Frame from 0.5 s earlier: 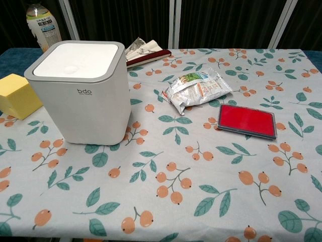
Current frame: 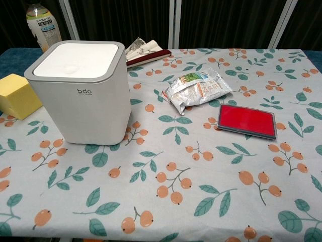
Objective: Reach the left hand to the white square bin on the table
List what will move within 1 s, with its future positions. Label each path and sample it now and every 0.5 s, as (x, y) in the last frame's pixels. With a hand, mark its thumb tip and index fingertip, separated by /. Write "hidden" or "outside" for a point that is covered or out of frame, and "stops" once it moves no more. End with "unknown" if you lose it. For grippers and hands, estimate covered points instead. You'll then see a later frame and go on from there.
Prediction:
black robot hand: outside (2, 100)/(48, 30) (32, 113)/(66, 74)

